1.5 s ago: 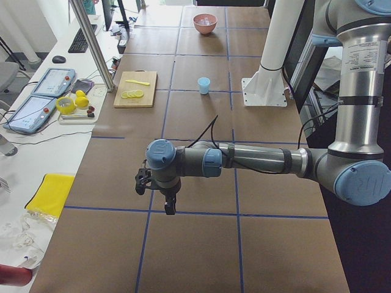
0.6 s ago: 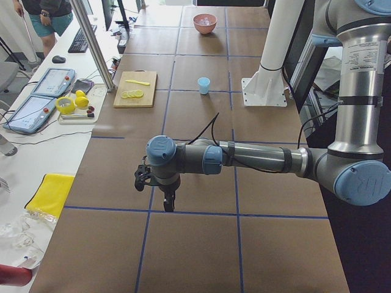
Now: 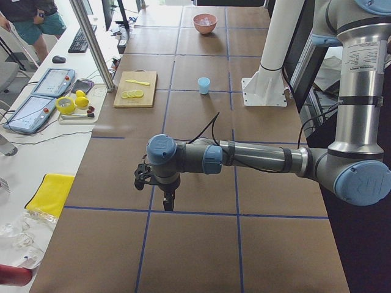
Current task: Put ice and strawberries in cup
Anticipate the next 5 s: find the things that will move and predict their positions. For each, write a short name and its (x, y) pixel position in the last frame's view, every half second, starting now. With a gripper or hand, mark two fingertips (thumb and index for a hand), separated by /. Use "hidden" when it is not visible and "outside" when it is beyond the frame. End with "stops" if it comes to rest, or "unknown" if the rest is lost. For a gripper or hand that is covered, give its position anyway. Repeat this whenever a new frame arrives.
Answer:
green-handled reacher tool: (20, 44) (21, 51) (21, 59) (21, 63) (21, 63) (19, 57) (18, 49) (26, 46) (40, 33) (55, 29) (70, 30)
hand on the left: (11, 28)/(10, 32) (12, 41)/(11, 44) (13, 53)/(12, 56) (14, 62)/(12, 65) (14, 66)/(12, 69) outside outside (16, 55)/(16, 59) (29, 50)/(31, 55) (43, 44)/(48, 48) (59, 39)/(65, 40)
hand on the right: (35, 20)/(35, 24) (28, 30)/(28, 33) (20, 39)/(21, 42) (16, 44)/(17, 47) outside outside outside outside (38, 31)/(40, 35) outside outside
robot's right gripper: (192, 3)/outside (197, 9)/(195, 4) (200, 13)/(198, 9) (202, 18)/(200, 14) (202, 20)/(201, 16) stops

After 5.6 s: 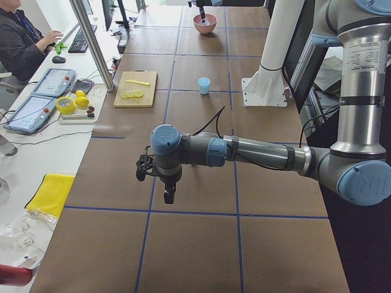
hand on the left: (58, 37)/(63, 35) (58, 52)/(63, 49) (59, 62)/(64, 59) (59, 62)/(64, 60) (59, 62)/(64, 60) (59, 62)/(64, 60) (58, 63)/(63, 60) outside outside outside outside
hand on the right: (50, 47)/(53, 49) (52, 46)/(55, 46) (58, 39)/(63, 39) (74, 25)/(79, 26) (76, 27)/(81, 29) (75, 32)/(82, 33) (68, 32)/(75, 33) outside outside outside outside
robot's right gripper: (203, 22)/(202, 19) (202, 22)/(202, 21) (201, 21)/(201, 19) (194, 14)/(193, 12) (181, 16)/(180, 15) (185, 43)/(184, 41) (197, 65)/(197, 63) (204, 75)/(204, 73) (205, 79)/(204, 76) stops

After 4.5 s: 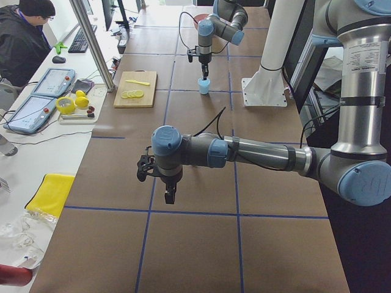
hand on the left: outside outside outside outside outside outside outside outside (29, 67)/(33, 73) (39, 81)/(44, 82) (50, 97)/(56, 92)
robot's left gripper: (172, 200)/(175, 179) (172, 200)/(175, 179) (172, 200)/(175, 178) (172, 199)/(175, 177) (171, 198)/(174, 176) (170, 196)/(174, 175) (171, 194)/(174, 173) (171, 192)/(174, 171) stops
robot's right gripper: (204, 80)/(203, 78) (204, 80)/(203, 78) (205, 82)/(203, 76) (204, 80)/(202, 71) (196, 62)/(195, 54) (190, 35)/(190, 28) (194, 22)/(193, 15) (202, 16)/(199, 9) (204, 19)/(200, 13) (206, 21)/(203, 16) (208, 22)/(205, 17)

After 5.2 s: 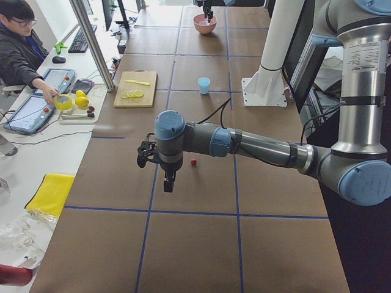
yellow tape roll: (63, 102) (65, 82) (66, 63) (67, 47) (66, 49) (65, 50) stops
hand on the left: (54, 103)/(60, 95) (57, 83)/(65, 81) (60, 64)/(69, 67) (62, 49)/(73, 56) (60, 53)/(73, 57) (59, 55)/(73, 58) stops
robot's right gripper: (208, 22)/(205, 18) (208, 24)/(205, 20) (209, 24)/(206, 20) (209, 24)/(206, 20) (209, 25)/(206, 21) (209, 25)/(206, 22) (208, 24)/(207, 23) (206, 20)/(205, 18) (197, 17)/(195, 15) (192, 31)/(192, 29) (202, 54)/(201, 52)

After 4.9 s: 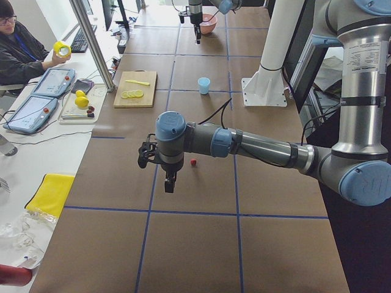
yellow tape roll: (62, 49) (63, 50) (64, 55) (65, 70) (66, 85) (67, 96) stops
hand on the left: (56, 54)/(70, 57) (56, 54)/(70, 57) (57, 59)/(70, 61) (59, 74)/(69, 73) (60, 89)/(67, 84) (62, 98)/(66, 91) (62, 87)/(68, 84) (61, 74)/(68, 71) (60, 61)/(68, 58) (59, 59)/(66, 56) (61, 62)/(67, 59)
robot's right gripper: (200, 49)/(199, 47) (205, 72)/(205, 69) (205, 80)/(205, 78) (206, 81)/(205, 79) (206, 82)/(205, 77) (205, 82)/(205, 76) (200, 69)/(199, 60) (197, 44)/(196, 36) (199, 24)/(197, 16) (205, 19)/(201, 12) (206, 17)/(202, 11)

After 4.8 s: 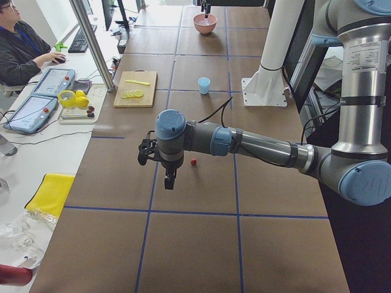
black computer mouse: (59, 59) (64, 59) (69, 58) (74, 57) stops
hand on the left: (58, 63)/(65, 60) (64, 62)/(70, 59) (70, 61)/(76, 58) (76, 60)/(81, 57) (76, 60)/(82, 57) (77, 60)/(82, 57) (77, 60)/(82, 57) (77, 61)/(82, 58) (76, 62)/(82, 58) stops
robot's right gripper: (206, 17)/(202, 11) (206, 17)/(203, 11) (207, 19)/(204, 14) (206, 20)/(204, 15) (206, 21)/(205, 16) (207, 21)/(205, 17) (207, 22)/(206, 18) (207, 22)/(206, 18) (206, 21)/(205, 19) (200, 15)/(199, 14) (190, 17)/(189, 16)

